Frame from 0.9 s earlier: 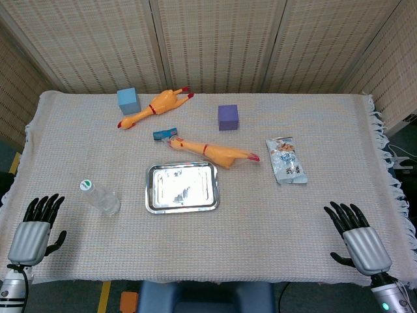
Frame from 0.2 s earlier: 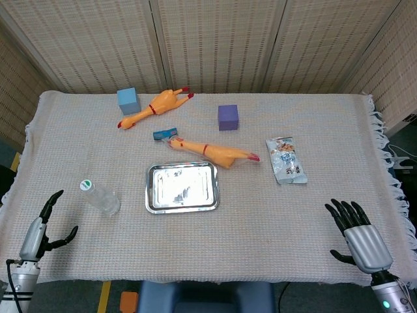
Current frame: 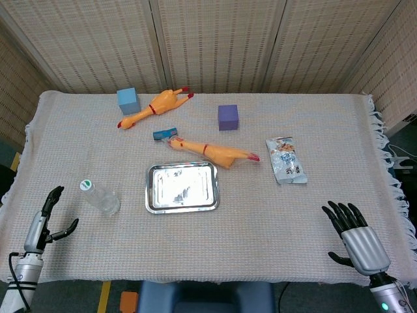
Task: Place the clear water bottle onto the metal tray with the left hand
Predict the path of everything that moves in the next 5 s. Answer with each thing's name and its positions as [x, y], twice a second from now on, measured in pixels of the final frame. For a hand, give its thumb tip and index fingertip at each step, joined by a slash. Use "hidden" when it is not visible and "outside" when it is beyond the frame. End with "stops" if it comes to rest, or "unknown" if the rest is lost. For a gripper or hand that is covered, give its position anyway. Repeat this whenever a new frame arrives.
clear water bottle: [102, 199] [102, 199] [103, 198] [102, 199] [99, 193] [110, 198] [121, 194] [119, 202] [91, 188] [104, 184] [133, 181]
left hand: [78, 219]/[63, 187] [94, 214]/[80, 183] [109, 210]/[96, 179] [109, 207]/[103, 181] [108, 200]/[104, 178] [118, 207]/[117, 184] [129, 204]/[128, 179] [124, 212]/[124, 188] [101, 197]/[96, 171] [112, 193]/[109, 168] [140, 190]/[139, 164]

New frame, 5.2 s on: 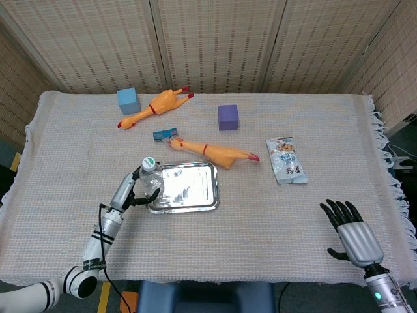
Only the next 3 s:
clear water bottle: [152, 181] [167, 186] [173, 191] [168, 186] [167, 184] stops
left hand: [159, 189]/[158, 163] [175, 194]/[175, 167] [181, 197]/[180, 170] [175, 195]/[171, 165] [172, 198]/[165, 164] [158, 203]/[150, 168] [126, 208]/[124, 173]

